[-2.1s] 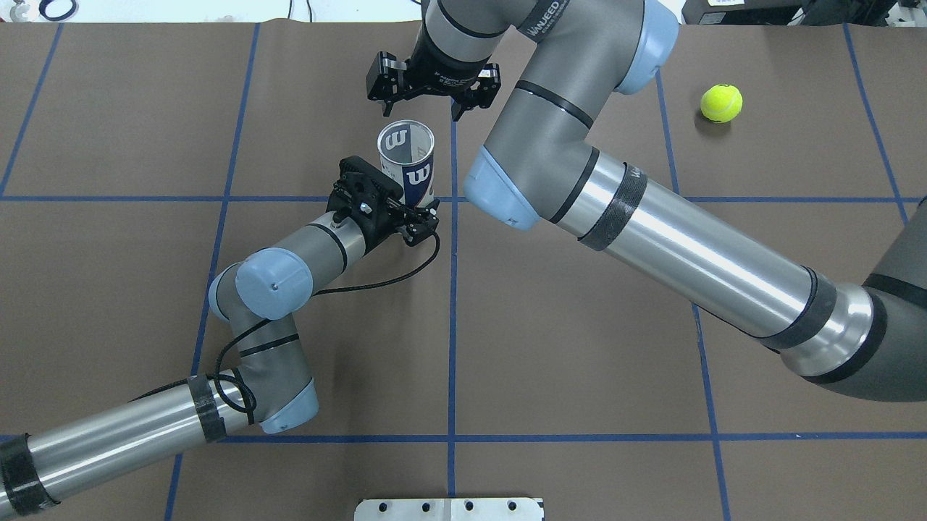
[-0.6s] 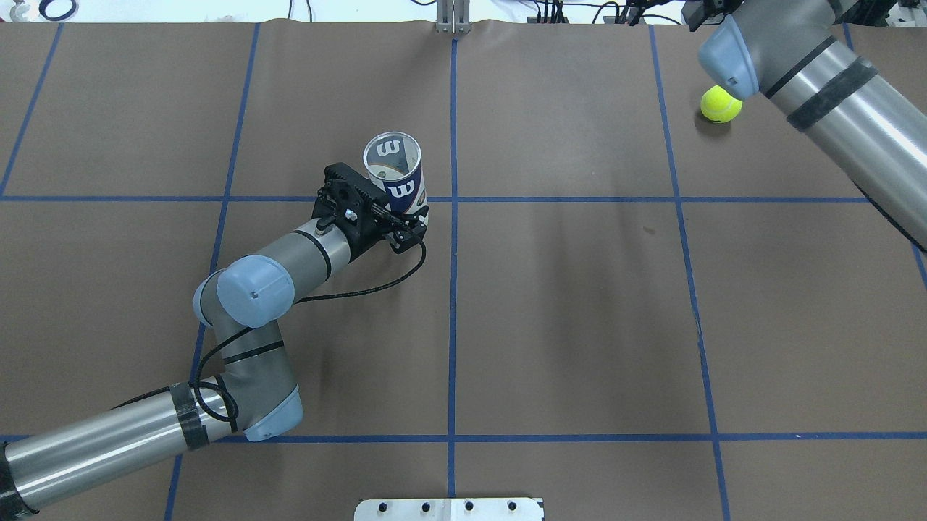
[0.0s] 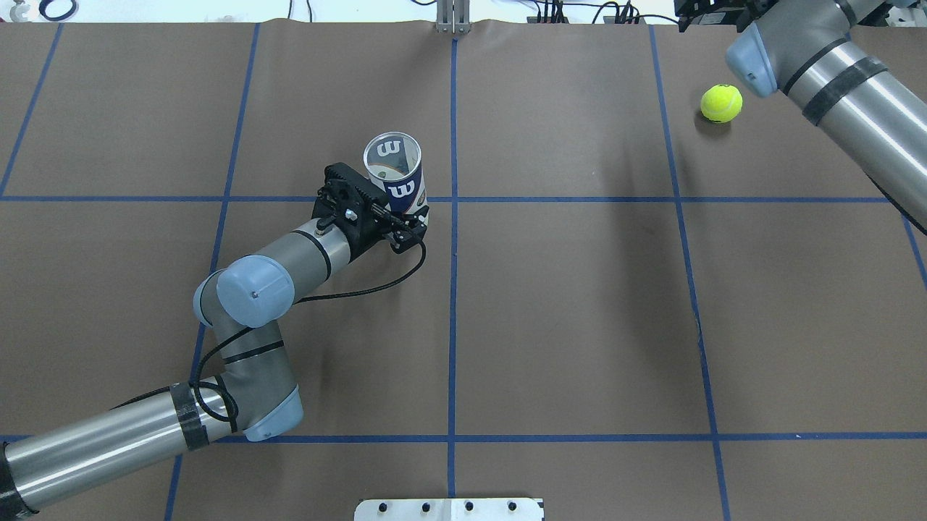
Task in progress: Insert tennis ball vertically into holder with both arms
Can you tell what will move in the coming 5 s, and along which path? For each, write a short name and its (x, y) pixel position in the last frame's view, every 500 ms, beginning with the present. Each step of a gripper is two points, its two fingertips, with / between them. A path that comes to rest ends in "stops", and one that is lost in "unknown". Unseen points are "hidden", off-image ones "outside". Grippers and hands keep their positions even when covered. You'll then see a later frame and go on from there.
yellow tennis ball: (721, 103) (721, 103) (721, 103) (721, 103) (725, 97) (707, 29) (610, 29) (507, 34) (441, 65) (412, 101) (396, 128)
robot's right gripper: (684, 31)/(737, 30) (707, 64)/(758, 56) (703, 93)/(752, 83) (701, 109)/(749, 98) (707, 105)/(741, 96) (690, 36)/(725, 32) (607, 1)/(643, 6) (475, 19)/(516, 32) (420, 62)/(464, 73) (388, 101)/(433, 111) (373, 125)/(419, 133)

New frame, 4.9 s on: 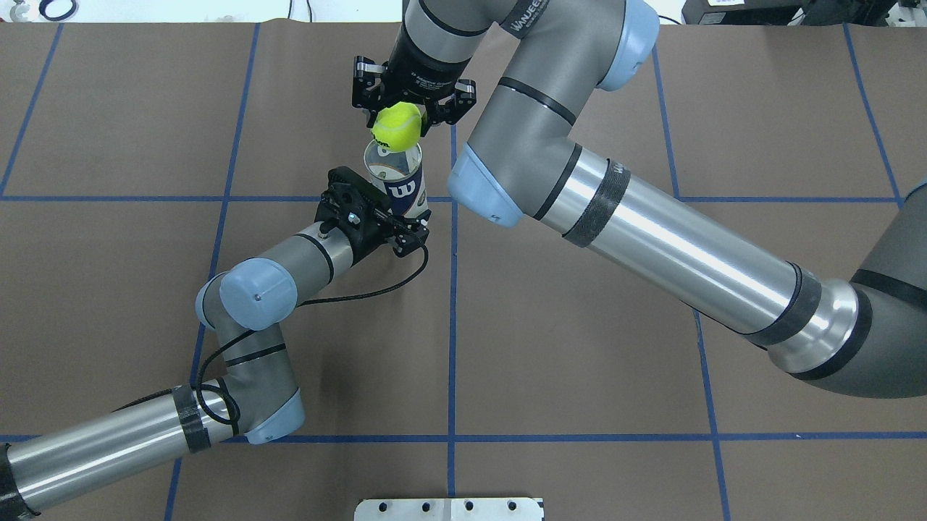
yellow tennis ball: (397, 127) (394, 134) (399, 162) (404, 186) stops
robot's left gripper: (387, 184)/(429, 213) (386, 184)/(427, 214) (386, 185)/(427, 214) (386, 185)/(427, 214) (387, 185)/(428, 215) (380, 188)/(421, 218) (332, 212)/(371, 245) (264, 174)/(309, 204) (163, 109)/(215, 130) (90, 84)/(145, 106) outside/(20, 71)
robot's right gripper: (375, 123)/(420, 131) (369, 132)/(415, 139) (360, 127)/(422, 139) (354, 123)/(420, 137) (356, 122)/(422, 137) (358, 117)/(424, 132) (382, 102)/(446, 118) (502, 67)/(561, 88) (633, 65)/(687, 77) (777, 74)/(831, 70) (894, 116)/outside

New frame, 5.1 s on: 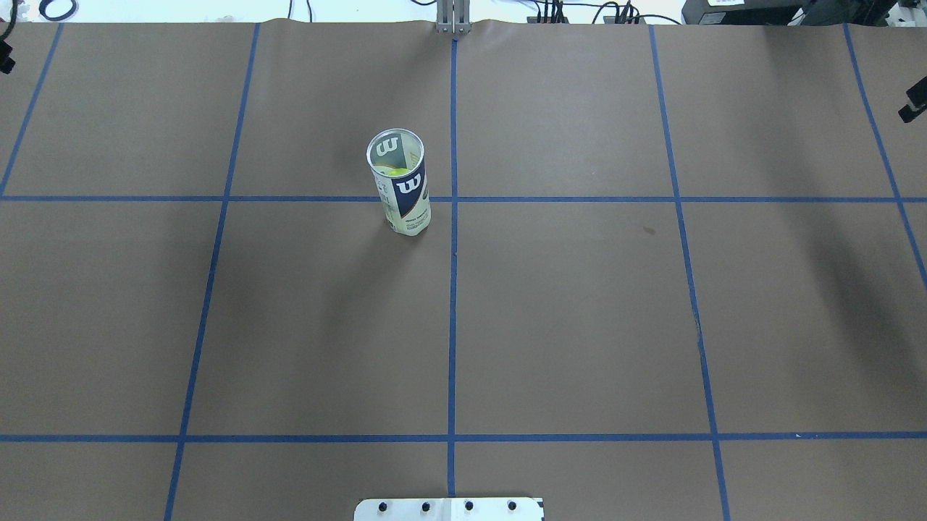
robot's left gripper: outside/(10, 72) outside outside outside outside outside outside outside outside outside outside
robot's right gripper: (905, 121)/outside outside outside outside outside outside outside outside outside outside outside

